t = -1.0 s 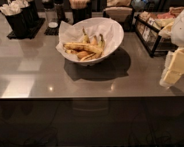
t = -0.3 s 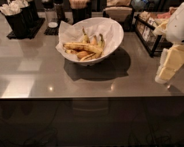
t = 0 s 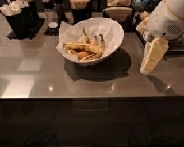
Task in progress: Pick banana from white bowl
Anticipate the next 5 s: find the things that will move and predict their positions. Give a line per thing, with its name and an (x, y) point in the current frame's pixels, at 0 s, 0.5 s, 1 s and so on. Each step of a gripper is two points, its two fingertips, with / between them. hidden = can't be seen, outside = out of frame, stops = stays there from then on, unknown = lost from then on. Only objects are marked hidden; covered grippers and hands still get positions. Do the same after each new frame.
robot gripper: (144, 72)/(137, 29) (120, 61)/(113, 26) (100, 55)/(93, 26) (99, 55)/(93, 26) (97, 53)/(92, 28) (95, 52)/(90, 33) (92, 51)/(87, 36) (87, 50)/(84, 40) (84, 52)/(81, 41) (84, 52)/(82, 42) (83, 52)/(83, 43)

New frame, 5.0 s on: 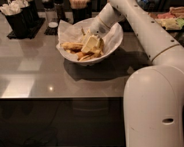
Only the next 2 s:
spotted yellow banana: (82, 47) (83, 46) (88, 46) (93, 46) (99, 46)
robot gripper: (83, 52)/(83, 43) (85, 50)/(85, 42) (90, 50)/(89, 41) (95, 51)/(95, 40) (101, 51)/(101, 40)

